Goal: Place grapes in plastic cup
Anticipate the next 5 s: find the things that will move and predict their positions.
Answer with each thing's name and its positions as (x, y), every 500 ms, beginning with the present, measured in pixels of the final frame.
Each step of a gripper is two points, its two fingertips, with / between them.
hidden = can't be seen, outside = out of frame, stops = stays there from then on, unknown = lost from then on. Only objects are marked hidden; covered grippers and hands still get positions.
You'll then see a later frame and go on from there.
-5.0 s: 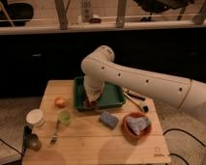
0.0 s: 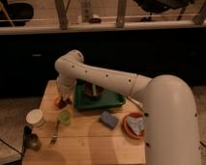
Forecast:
robot's right gripper: (63, 100)/(62, 99) (63, 102)/(61, 101) (62, 104)/(61, 103) stops

